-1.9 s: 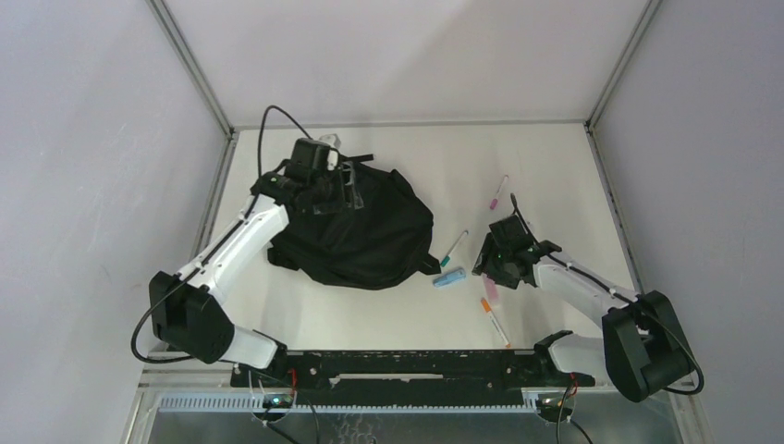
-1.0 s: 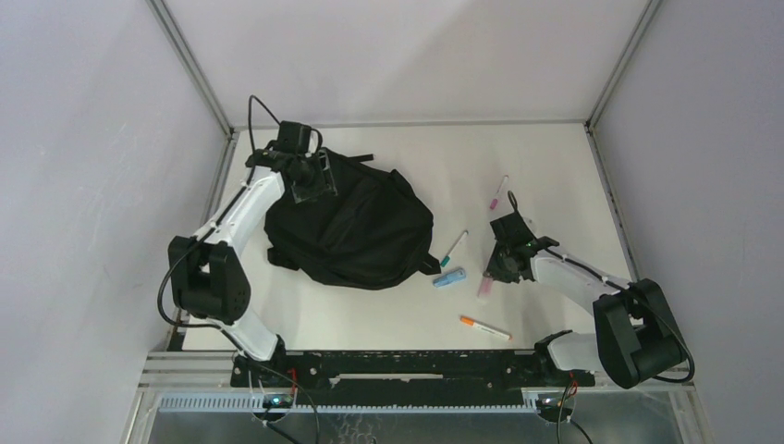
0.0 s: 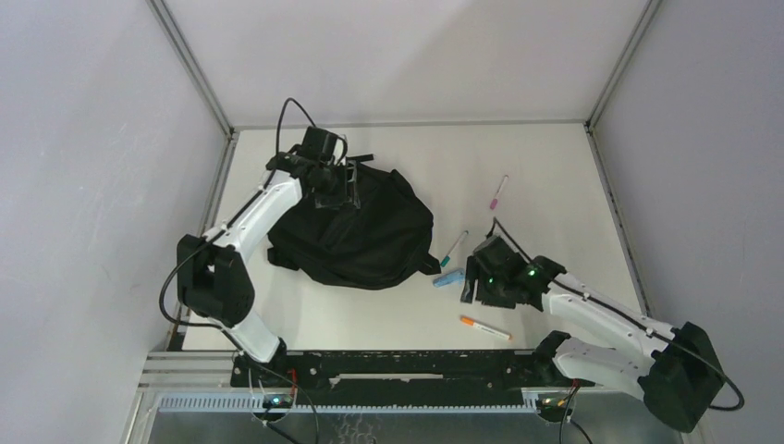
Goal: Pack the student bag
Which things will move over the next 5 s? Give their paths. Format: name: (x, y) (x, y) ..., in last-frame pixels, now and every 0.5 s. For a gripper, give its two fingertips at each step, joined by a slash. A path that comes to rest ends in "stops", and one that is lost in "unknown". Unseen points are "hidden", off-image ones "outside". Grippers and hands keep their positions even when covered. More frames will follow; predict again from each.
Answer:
white marker with orange cap: (485, 327) (487, 329) (484, 330) (475, 332) (462, 316) (457, 309) (457, 308) (458, 307) (458, 304) (443, 279) (408, 245)
robot's left gripper: (340, 207)/(358, 205) (337, 198)/(355, 197) (337, 198)/(355, 197) (338, 200)/(357, 198) (327, 214)/(346, 213) (314, 206)/(332, 204) (334, 219)/(356, 222) (326, 212)/(341, 214) (328, 205)/(336, 207) (328, 199)/(328, 199) (309, 199)/(309, 199)
robot's right gripper: (465, 297)/(490, 301) (467, 326)/(500, 325) (469, 326)/(488, 325) (474, 324)/(474, 324) (465, 308)/(465, 308) (459, 300)/(459, 300) (462, 300)/(462, 300) (461, 300)/(461, 300) (464, 299)/(464, 299) (461, 284)/(461, 284) (411, 233)/(411, 233)

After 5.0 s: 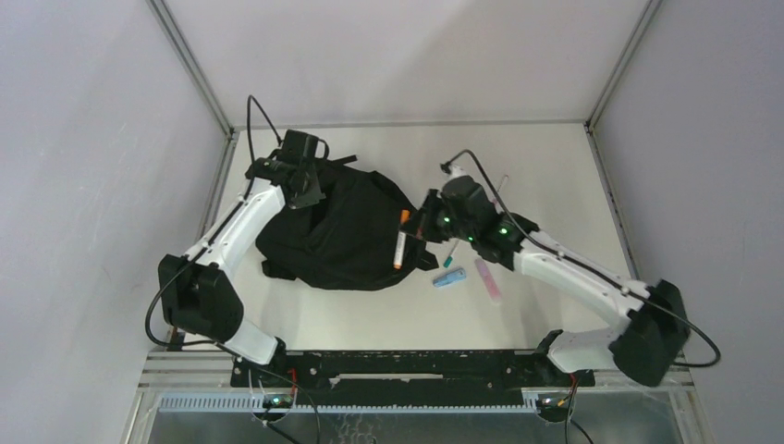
white marker with orange cap: (401, 239) (340, 222) (333, 217) (332, 213) (332, 211) (331, 212) (332, 212) (334, 212) stops
pink highlighter: (488, 280) (488, 280) (488, 280) (488, 280) (488, 280) (488, 280) (490, 282) (471, 258) (394, 218) (346, 206) (340, 221)
robot's left gripper: (311, 202)/(311, 202) (323, 208)/(323, 208) (321, 205)/(321, 205) (325, 206)/(325, 206) (324, 209)/(324, 209) (324, 209)/(324, 209) stops
robot's right gripper: (404, 229)/(404, 229) (343, 213)/(343, 213) (339, 208)/(339, 208) (327, 192)/(341, 201) (355, 199)/(370, 205) (467, 246)/(498, 253) (479, 278)/(504, 282) (485, 270)/(485, 270) (387, 212)/(387, 212) (341, 204)/(341, 204) (339, 220)/(339, 220)

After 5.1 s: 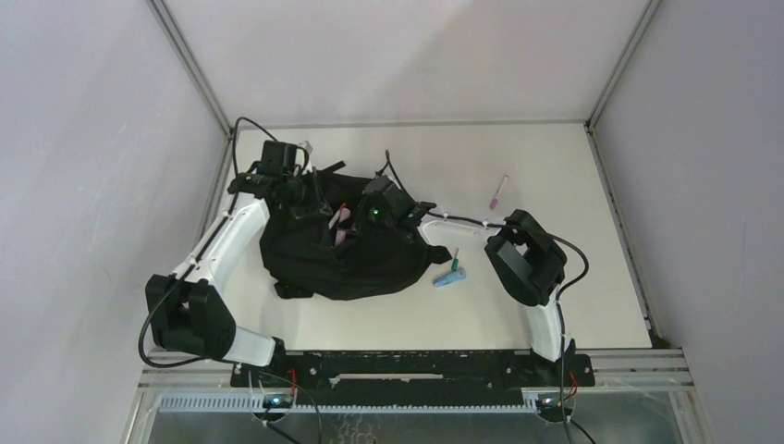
white pen with teal cap: (459, 250) (459, 250) (459, 250) (459, 250) (461, 249) (461, 243) (432, 219) (372, 218) (342, 220) stops
robot's right gripper: (343, 230)/(343, 230) (322, 223)/(335, 227) (349, 223)/(363, 225) (463, 235)/(479, 241) (461, 245)/(472, 248) (470, 240)/(470, 240) (426, 216)/(426, 216) (359, 214)/(359, 214) (335, 212)/(339, 214) (339, 215)/(349, 217) (363, 207)/(373, 209)

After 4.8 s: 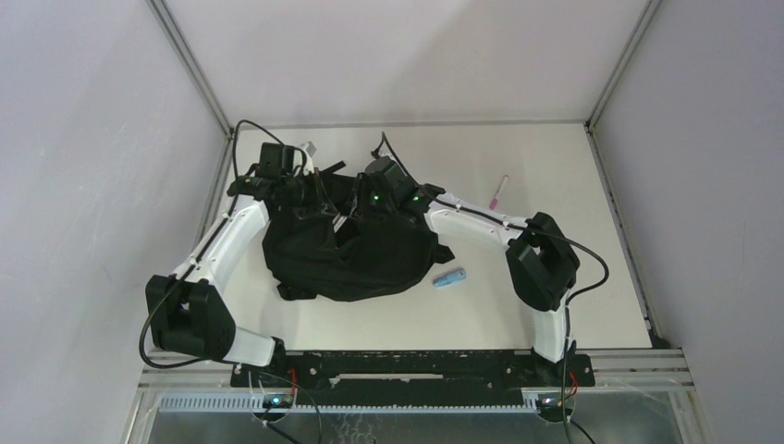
white pen with pink cap: (499, 193) (499, 193) (499, 193) (499, 193) (499, 193) (499, 193) (497, 191) (477, 202) (407, 199) (352, 212) (352, 222)
robot's right gripper: (344, 212)/(354, 214) (429, 191)/(434, 193) (360, 202)/(360, 202) (359, 212)/(360, 213) (473, 176)/(490, 185) (494, 189)/(507, 196) (499, 196)/(499, 196) (478, 207)/(478, 207) (407, 202)/(407, 202) (351, 218)/(351, 218) (347, 219)/(359, 222)

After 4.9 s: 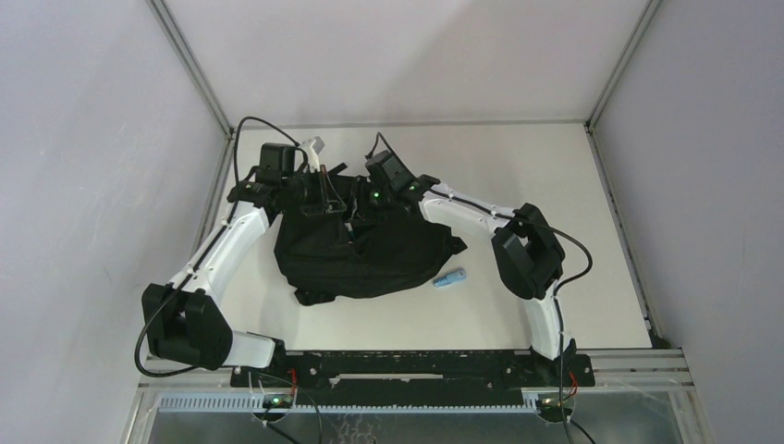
light blue correction tape: (450, 277) (450, 277) (450, 277) (448, 278) (454, 281) (458, 283) (459, 277) (436, 237) (374, 217) (360, 227) (363, 233)
robot's right gripper: (343, 221)/(353, 223) (401, 198)/(414, 201) (465, 260)/(483, 267) (451, 270)/(464, 278) (460, 271)/(470, 276) (453, 277)/(469, 282) (461, 279)/(461, 279) (454, 237)/(454, 237) (365, 212)/(365, 212) (355, 217)/(372, 220) (388, 207)/(392, 208)

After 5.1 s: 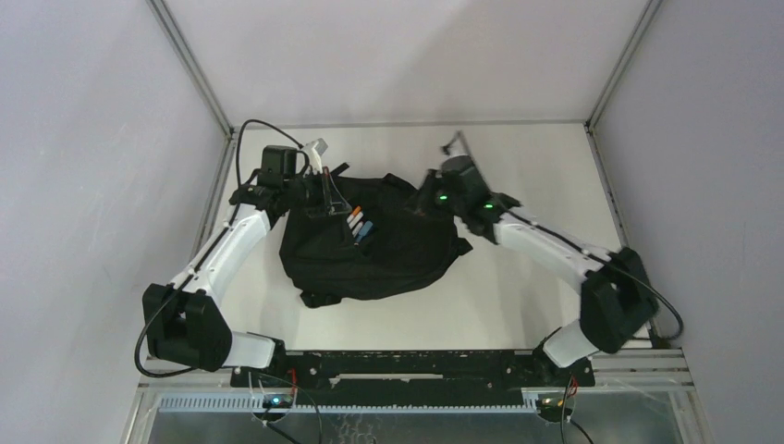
black backpack: (368, 237) (369, 237) (381, 234) (387, 233) (389, 230) stops
white marker with orange cap: (352, 218) (355, 220) (371, 215) (381, 216) (382, 216) hidden hidden hidden hidden hidden hidden
white pen with pink cap: (355, 227) (359, 228) (376, 223) (385, 222) (385, 222) hidden hidden hidden hidden hidden hidden
light blue correction tape: (363, 233) (366, 234) (380, 229) (388, 229) (388, 229) hidden hidden hidden hidden hidden hidden
robot's left gripper: (350, 208)/(350, 208) (357, 213)/(357, 213) (375, 207)/(375, 207) (363, 198)/(384, 202) (319, 232)/(338, 228) (321, 250)/(342, 240) (334, 239)/(334, 239) (330, 238)/(330, 238) (319, 230)/(335, 226) (365, 249)/(381, 252) (375, 245)/(383, 247)
robot's right gripper: (409, 204)/(413, 205) (452, 221)/(464, 227) (451, 236)/(452, 237) (467, 234)/(488, 241) (405, 241)/(416, 234) (358, 254)/(367, 241) (371, 235)/(371, 235) (376, 222)/(376, 222) (378, 220)/(378, 220) stops

